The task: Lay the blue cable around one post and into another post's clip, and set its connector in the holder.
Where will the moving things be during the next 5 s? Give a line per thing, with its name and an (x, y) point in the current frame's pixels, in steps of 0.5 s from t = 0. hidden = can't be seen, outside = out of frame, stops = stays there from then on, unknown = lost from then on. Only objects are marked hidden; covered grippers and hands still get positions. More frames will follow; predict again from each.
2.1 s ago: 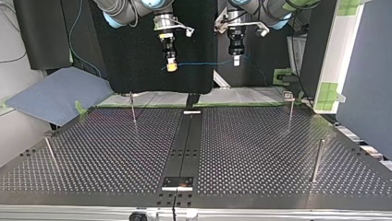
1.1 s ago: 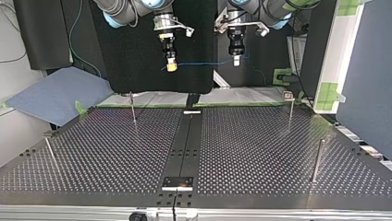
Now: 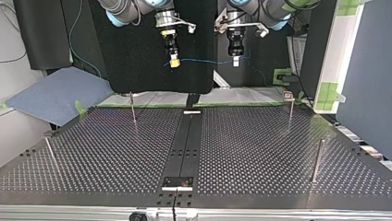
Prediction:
blue cable: (223, 62) (223, 62) (223, 62) (225, 66) (230, 74) (235, 82) (244, 91) (260, 101) (276, 110) (289, 124) (297, 138)
robot's left gripper: (235, 65) (235, 65) (235, 65) (235, 63) (237, 74) (248, 84) (265, 97) (292, 112) (318, 116) (340, 134) (360, 154)
robot's right gripper: (175, 63) (175, 63) (175, 63) (178, 62) (182, 73) (178, 88) (184, 95) (192, 103) (205, 107) (210, 118) (214, 130)

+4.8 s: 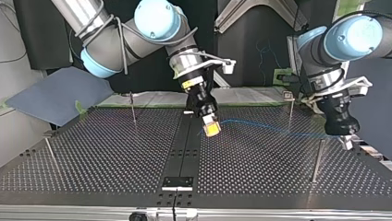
blue cable: (295, 135) (300, 144) (304, 153) (305, 158) (298, 163) (294, 162) (288, 162) (284, 163) (279, 161) (273, 161) (265, 153)
robot's left gripper: (347, 146) (369, 157) (374, 174) (368, 174) (352, 173) (342, 169) (329, 164) (331, 159) (324, 159) stops
robot's right gripper: (212, 127) (217, 135) (220, 146) (220, 155) (215, 164) (212, 162) (206, 153) (199, 142) (190, 135) (177, 130) (166, 120)

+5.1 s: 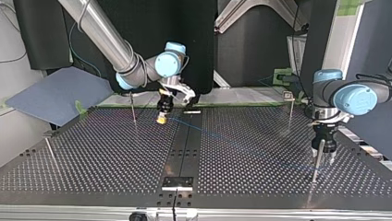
blue cable: (263, 152) (256, 148) (248, 136) (243, 126) (238, 118) (233, 114) (228, 114) (227, 111) (228, 110) (233, 111) (237, 112)
robot's left gripper: (323, 159) (323, 159) (322, 159) (322, 159) (319, 159) (317, 159) (316, 159) (314, 159) (314, 158) (320, 154) (314, 146)
robot's right gripper: (164, 118) (151, 106) (142, 88) (132, 73) (124, 65) (116, 56) (110, 55) (100, 58) (103, 69) (101, 81) (94, 92)

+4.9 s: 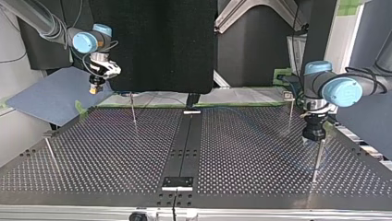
robot's left gripper: (313, 146) (312, 144) (308, 138) (316, 138) (311, 135) (310, 131) (314, 123) (333, 128) (353, 139) (335, 148) (333, 146)

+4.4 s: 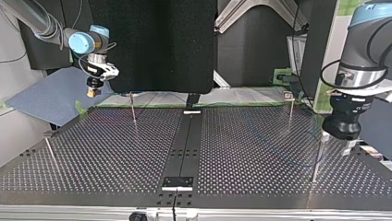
robot's left gripper: (335, 146) (338, 150) (327, 142) (329, 139) (331, 127) (331, 126) (331, 126) (331, 127) (322, 127) (279, 115) (256, 100)

